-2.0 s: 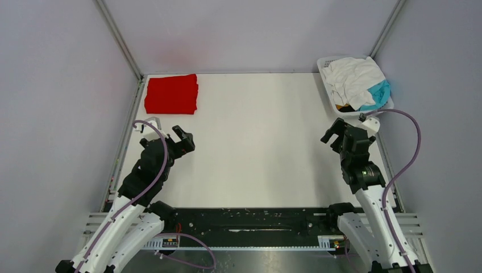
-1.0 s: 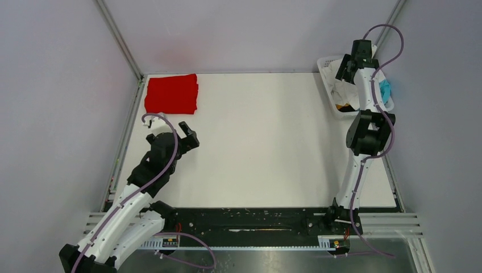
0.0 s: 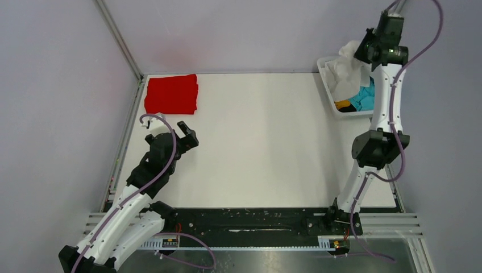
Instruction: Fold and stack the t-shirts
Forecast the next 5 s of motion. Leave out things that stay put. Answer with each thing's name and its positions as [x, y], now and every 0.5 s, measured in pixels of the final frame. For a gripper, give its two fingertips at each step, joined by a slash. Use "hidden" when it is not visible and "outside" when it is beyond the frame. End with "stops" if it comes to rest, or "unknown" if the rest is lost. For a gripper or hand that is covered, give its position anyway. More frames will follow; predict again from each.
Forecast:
white t-shirt: [349, 73] [314, 75] [242, 111] [262, 149] [262, 149] [263, 149] [267, 148] [264, 147] [235, 149] [211, 164] [237, 150]
robot's left gripper: [172, 140]/[193, 131] [171, 140]/[192, 131] [170, 145]/[190, 135] [179, 153]/[198, 142] [192, 156]/[211, 147] [210, 142]/[223, 135] [224, 137]/[225, 137] [207, 113]/[207, 113] [138, 102]/[139, 102] [109, 84]/[110, 84] [191, 88]/[211, 82]
robot's right gripper: [356, 53]/[357, 54] [314, 33]/[314, 33] [268, 67]/[269, 66] [301, 140]/[322, 145] [299, 138]/[320, 144] [291, 129]/[305, 129] [306, 137]/[306, 137] [319, 125]/[319, 125] [341, 126]/[341, 126] [340, 131]/[340, 131] [311, 156]/[331, 163]

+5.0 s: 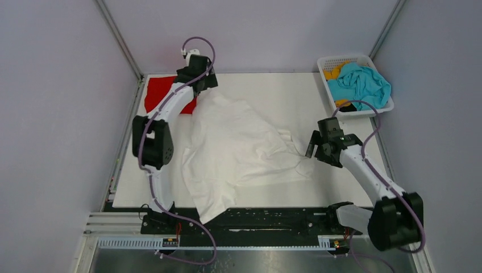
white t-shirt: [237, 150] [239, 144] [240, 144] [241, 132] stops
robot's left gripper: [191, 87]/[211, 82] [193, 123]/[212, 114] [207, 162]/[226, 155] [215, 134]/[231, 124] [199, 156]/[217, 146] [194, 178]/[211, 169] [207, 176]/[212, 174] [201, 177]/[202, 177] [199, 177]/[200, 177] stops
robot's right gripper: [310, 156]/[331, 163] [303, 148]/[324, 155] [281, 158]/[300, 163] [283, 146]/[302, 150] [291, 151]/[309, 153] [296, 154]/[312, 153] [300, 155]/[315, 153] [308, 154]/[323, 152] [297, 155]/[311, 152] [299, 155]/[307, 153] [302, 156]/[308, 155]

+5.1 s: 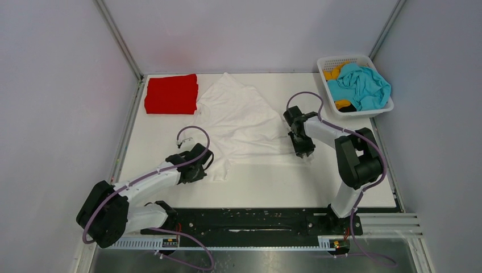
white t-shirt: [242, 130] [242, 130] [241, 124] [244, 137] [248, 155] [249, 168] [246, 170] stops
robot's left gripper: [197, 175]/[198, 175] [196, 172]/[196, 172] [188, 135]/[188, 135] [65, 107]/[65, 107] [73, 82]/[74, 82] [186, 71]/[186, 71] [195, 93]/[215, 89] [203, 116]/[221, 109] [216, 118]/[219, 116] [218, 118]/[219, 118] [221, 106]/[221, 106]
robot's right gripper: [302, 157]/[307, 155] [306, 157]/[306, 157] [318, 126]/[318, 126] [387, 116]/[387, 116] [398, 124]/[398, 124] [335, 113]/[335, 113] [309, 112]/[328, 119] [288, 134]/[305, 142] [285, 137]/[301, 145] stops

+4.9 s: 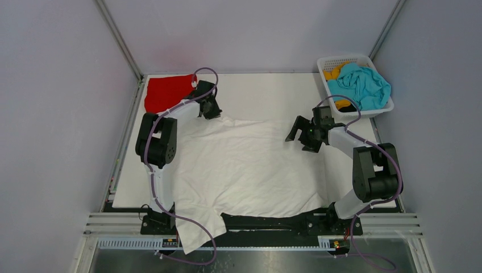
white t-shirt: [242, 171] [245, 165] [245, 165] [245, 165] [248, 153] [248, 149] [249, 149] [251, 142] [256, 136] stops
robot's left gripper: [219, 115]/[219, 115] [235, 91]/[237, 90] [229, 92]/[247, 89] [215, 136]/[232, 129] [226, 115]/[241, 106] [227, 110]/[240, 99] [220, 115]/[235, 105] [208, 122]/[225, 113] [204, 123]/[221, 114] [208, 139]/[227, 133] [211, 195]/[230, 197]
robot's right gripper: [286, 140]/[302, 148] [286, 140]/[303, 148] [288, 141]/[304, 149] [289, 140]/[306, 148] [287, 121]/[304, 129] [291, 106]/[309, 108] [300, 132]/[308, 117] [306, 122]/[310, 104] [304, 105]/[308, 88] [300, 87]/[324, 79] [307, 145]/[327, 150]

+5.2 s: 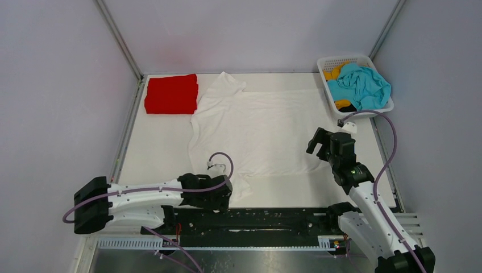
white t-shirt: [256, 136] [256, 136] [256, 136] [256, 136] [256, 135] [257, 133] [257, 127] [257, 121] [259, 119] [260, 119] [258, 125]
robot's left gripper: [211, 204]/[227, 206] [221, 206]/[222, 206] [209, 192]/[210, 192] [209, 191]/[209, 191] [209, 189]/[210, 189] [213, 174]/[213, 174] [216, 138]/[216, 138] [217, 108]/[218, 108] [209, 99]/[224, 96] [214, 124]/[231, 117] [216, 137]/[232, 128]
robot's right gripper: [310, 142]/[330, 149] [314, 144]/[334, 153] [319, 157]/[338, 168] [319, 156]/[333, 164] [327, 162]/[331, 164] [327, 160]/[327, 160] [327, 146]/[327, 146] [327, 132]/[327, 132] [323, 122]/[333, 127] [293, 129]/[312, 137] [278, 142]/[296, 149]

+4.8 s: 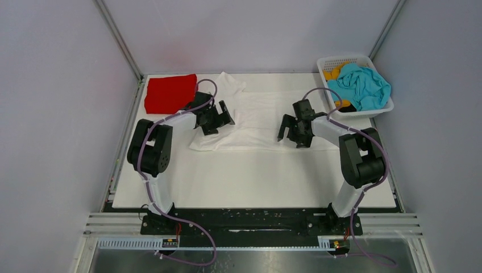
white t-shirt: [260, 119] [255, 133] [252, 145] [250, 157] [249, 167] stops
robot's left gripper: [218, 132]/[234, 124] [212, 148]/[227, 139] [203, 166]/[219, 156] [200, 180]/[215, 169] [194, 152]/[212, 141] [197, 106]/[215, 100] [197, 111]/[210, 108] [201, 113]/[202, 113] [198, 116]/[199, 116] [203, 120]/[204, 120] [202, 122]/[202, 122]
robot's right gripper: [279, 139]/[297, 145] [275, 155]/[292, 161] [270, 185]/[288, 190] [275, 189]/[293, 194] [284, 168]/[303, 173] [290, 164]/[311, 168] [292, 164]/[312, 168] [294, 163]/[315, 168] [303, 135]/[325, 140] [293, 128]/[303, 113] [304, 128]/[308, 114]

